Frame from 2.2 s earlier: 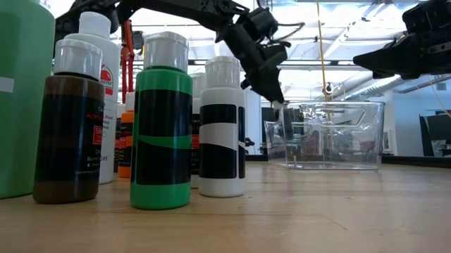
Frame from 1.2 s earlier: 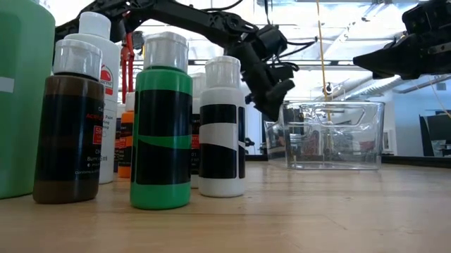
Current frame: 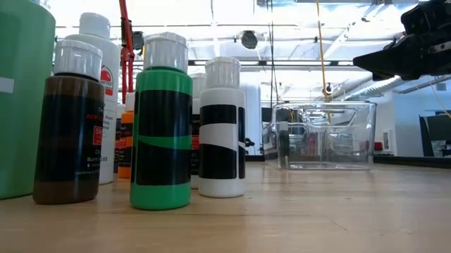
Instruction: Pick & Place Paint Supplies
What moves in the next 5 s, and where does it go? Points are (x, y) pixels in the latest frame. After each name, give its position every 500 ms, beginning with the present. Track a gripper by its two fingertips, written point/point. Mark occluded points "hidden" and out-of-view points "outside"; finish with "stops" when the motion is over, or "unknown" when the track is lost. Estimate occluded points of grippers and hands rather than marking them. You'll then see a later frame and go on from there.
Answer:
black paint bottle: hidden hidden hidden hidden hidden hidden hidden (289, 44) (303, 100) (291, 118) (281, 125)
robot's left gripper: outside (233, 42)/(233, 42) (232, 81)/(226, 75) (237, 96)/(228, 90) (238, 102)/(229, 97) (240, 102)/(233, 100) (253, 71)/(250, 69) (282, 17)/(285, 14) (305, 71)/(307, 70) (292, 87)/(293, 87) (284, 96)/(286, 96)

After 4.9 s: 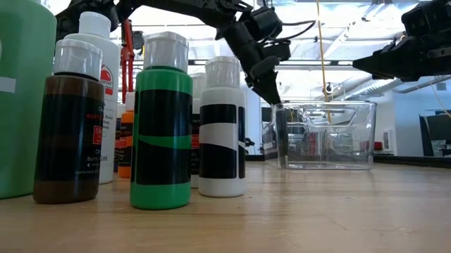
black paint bottle: (281, 123) (278, 132) (276, 138) stops
large white paint bottle: (89, 100) (89, 100) (89, 100) (89, 100) (89, 100) (88, 100) (85, 99) (80, 99) stops
robot's left gripper: (285, 94)/(287, 94) (282, 109)/(283, 110) (281, 103)/(285, 104) (237, 21)/(237, 10) (189, 11)/(188, 10) (206, 69)/(202, 66) (202, 93)/(180, 82) (202, 102)/(183, 94) (205, 101)/(191, 95) (203, 97)/(197, 94) (242, 28)/(239, 27)

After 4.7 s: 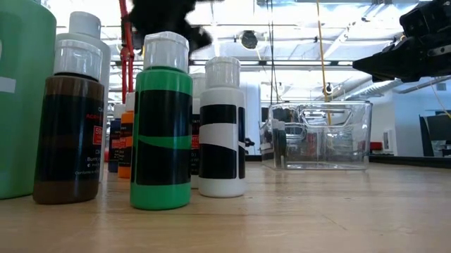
purple paint bottle: hidden hidden (296, 86) (296, 122) (290, 129) (287, 137) (288, 140) stops
robot's left gripper: (206, 85)/(200, 83) (265, 18)/(264, 16) (300, 67)/(302, 68) (299, 93)/(301, 94) (292, 102)/(294, 103) (291, 106)/(293, 106) (291, 105)/(296, 106) (279, 44)/(282, 41) (182, 3)/outside (188, 61)/(181, 55) (213, 66)/(199, 51)

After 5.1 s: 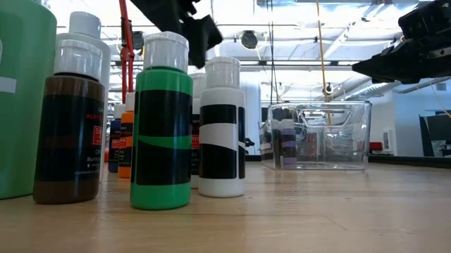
white paint bottle with black and red label: (201, 131) (201, 131) (201, 131) (206, 120) (229, 71) (278, 49) (292, 104) (295, 123) (293, 130) (291, 138) (291, 139)
robot's left gripper: (223, 68)/(205, 51) (240, 95)/(213, 79) (241, 93)/(216, 79) (236, 90)/(225, 85) (253, 29)/(249, 22) (280, 24)/(282, 21) (292, 72)/(294, 71) (294, 90)/(296, 89) (294, 102)/(296, 101) (292, 105)/(294, 104) (292, 106)/(295, 105)
robot's right gripper: (359, 73)/(358, 73) (359, 73)/(358, 73) (359, 73)/(358, 74) (359, 74)/(358, 74) (359, 73)/(358, 73) (357, 74)/(357, 74) (352, 79)/(352, 79) stops

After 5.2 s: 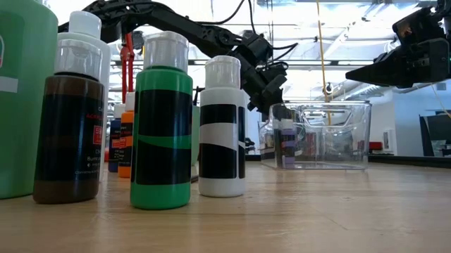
large white paint bottle: (80, 99) (80, 99) (80, 99) (80, 99) (80, 99) (80, 99) (76, 99) (70, 98) stops
robot's left gripper: (292, 106)/(295, 105) (291, 111)/(294, 110) (291, 111)/(295, 110) (291, 85)/(297, 82) (195, 28)/(195, 28) (144, 54)/(143, 53) (175, 74)/(172, 70) (195, 93)/(180, 88) (224, 87)/(212, 75) (265, 54)/(249, 23) (269, 65)/(249, 41)
robot's right gripper: (353, 80)/(352, 80) (353, 80)/(352, 80) (353, 80)/(352, 80) (353, 80)/(353, 80) (353, 83)/(352, 83) (352, 85)/(352, 85) (352, 87)/(352, 87) (352, 88)/(352, 88) (352, 88)/(352, 88) (352, 89)/(352, 89) (353, 91)/(352, 91)

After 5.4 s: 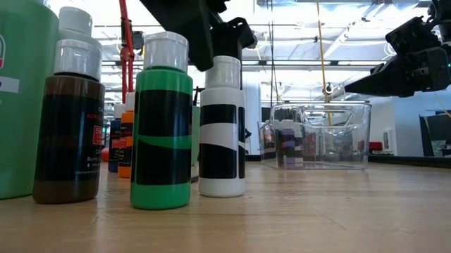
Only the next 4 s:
white paint bottle with black stripes: (222, 128) (222, 128) (227, 126) (290, 16) (296, 79) (302, 118) (301, 132) (302, 138) (304, 140)
robot's left gripper: (257, 90)/(238, 77) (256, 89)/(239, 78) (257, 84)/(249, 79) (289, 2)/outside (296, 47)/(299, 44) (303, 83)/(305, 81) (300, 100)/(303, 100) (302, 109)/(305, 109) (301, 110)/(307, 109)

